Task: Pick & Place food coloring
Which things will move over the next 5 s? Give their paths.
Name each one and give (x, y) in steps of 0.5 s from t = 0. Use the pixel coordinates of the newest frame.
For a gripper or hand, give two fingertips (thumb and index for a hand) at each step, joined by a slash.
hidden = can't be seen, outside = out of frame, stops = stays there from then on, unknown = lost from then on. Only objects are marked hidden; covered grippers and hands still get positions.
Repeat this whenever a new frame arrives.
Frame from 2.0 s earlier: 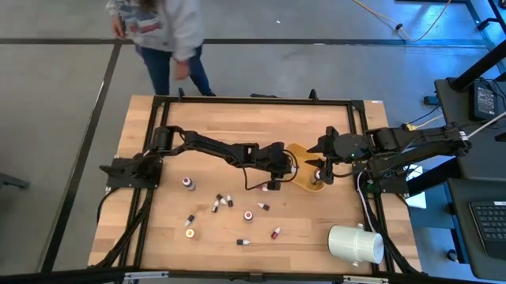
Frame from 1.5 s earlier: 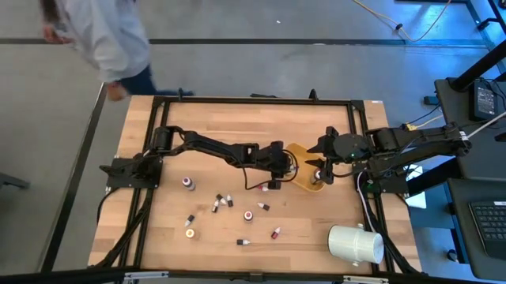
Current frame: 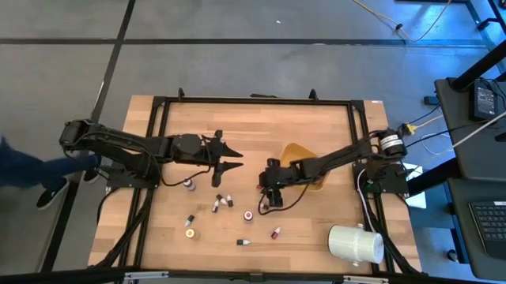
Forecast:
robot's left gripper: (243, 156)/(243, 163) (243, 155)/(243, 163) (243, 155)/(243, 163) (243, 155)/(243, 163) (243, 156)/(243, 163) (242, 157)/(242, 164) (240, 156)/(241, 168) (233, 168)/(233, 179) (221, 171)/(222, 181) (193, 170)/(199, 179) (188, 180)/(195, 189)
robot's right gripper: (261, 193)/(261, 181) (261, 192)/(261, 184) (263, 190)/(263, 186) (264, 190)/(264, 186) (274, 181)/(274, 177) (286, 166)/(287, 163) (287, 162)/(288, 158) (286, 165)/(287, 162) stops

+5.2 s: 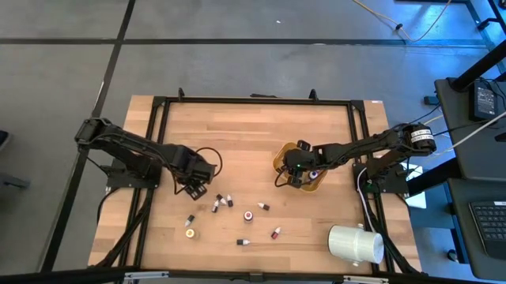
large purple white-capped bottle: hidden hidden hidden (233, 179) (256, 185) stops
robot's left gripper: (186, 179)/(192, 188) (181, 181)/(187, 188) (186, 181)/(189, 186) (223, 174)/(224, 179) (248, 178)/(248, 184) (253, 181)/(252, 187) (254, 181)/(253, 189) (247, 175)/(246, 184) (246, 182)/(244, 191) (243, 178)/(241, 187) (242, 178)/(241, 187)
robot's right gripper: (286, 168)/(287, 162) (286, 168)/(287, 162) (283, 167)/(284, 161) (287, 169)/(288, 162) (291, 174)/(291, 167) (293, 174)/(293, 167) (293, 174)/(294, 167) (287, 178)/(287, 170) (261, 185)/(260, 170) (254, 192)/(252, 180) (254, 188)/(253, 183)

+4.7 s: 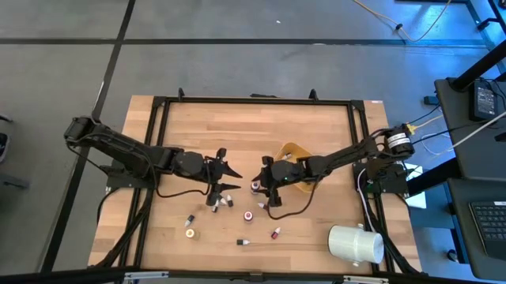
large purple white-capped bottle: (255, 188) (259, 183) (299, 174) (308, 177) (306, 179) (307, 181) (307, 181) hidden hidden (308, 181) (308, 181)
robot's right gripper: (254, 191)/(252, 181) (258, 185)/(257, 179) (296, 175)/(297, 169) (305, 178)/(307, 172) (303, 180)/(305, 175) (303, 183)/(306, 176) (297, 183)/(299, 174) (278, 197)/(277, 188) (268, 208)/(267, 200) (266, 213)/(266, 205) (265, 209)/(264, 205)

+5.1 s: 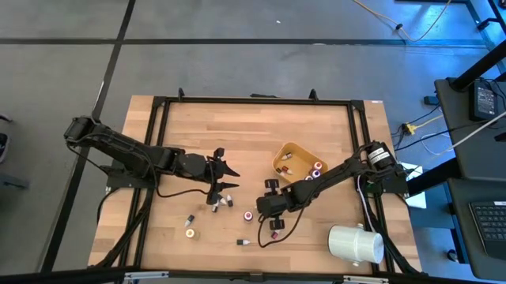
robot's right gripper: (265, 209)/(264, 205) (266, 209)/(265, 204) (274, 198)/(273, 194) (287, 166)/(288, 162) (290, 165)/(291, 161) (289, 164)/(290, 161) (287, 164)/(288, 157) (252, 204)/(249, 195) (248, 218)/(245, 209) (249, 219)/(245, 210) (250, 222)/(244, 208)

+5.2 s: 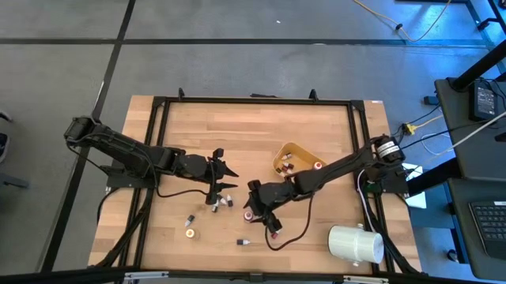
large red white-capped bottle: (248, 217) (248, 217) (254, 212) (283, 181) (301, 164) stops
hand on the right: outside outside outside outside outside (41, 122)/(47, 119) outside outside (17, 43)/(24, 44) outside outside
robot's right gripper: (250, 222)/(244, 209) (250, 221)/(245, 211) (252, 217)/(250, 212) (283, 181)/(283, 175) (303, 162)/(305, 157) stops

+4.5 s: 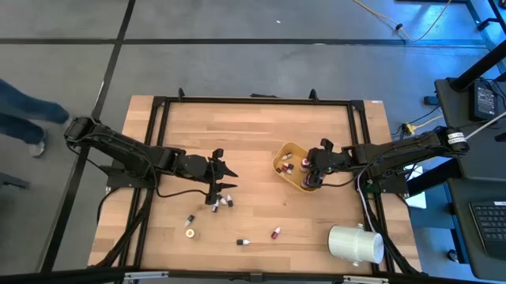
hand on the right: outside outside (31, 93)/(38, 95) (31, 125)/(39, 126) outside outside outside outside outside outside outside
robot's left gripper: (238, 177)/(237, 185) (238, 177)/(237, 185) (238, 177)/(237, 185) (239, 176)/(238, 185) (239, 179)/(237, 192) (237, 191)/(233, 202) (234, 195)/(229, 203) (232, 199)/(228, 204) (233, 201)/(230, 205) (251, 192)/(250, 195) (291, 164)/(291, 168)
robot's right gripper: (304, 166)/(306, 160) (304, 165)/(306, 158) (302, 163)/(304, 156) (290, 170)/(291, 155) (289, 174)/(290, 159) (287, 173)/(287, 157) (285, 174)/(286, 159) (283, 176)/(284, 160) (283, 176)/(284, 160) (293, 170)/(294, 154) (303, 162)/(306, 145)

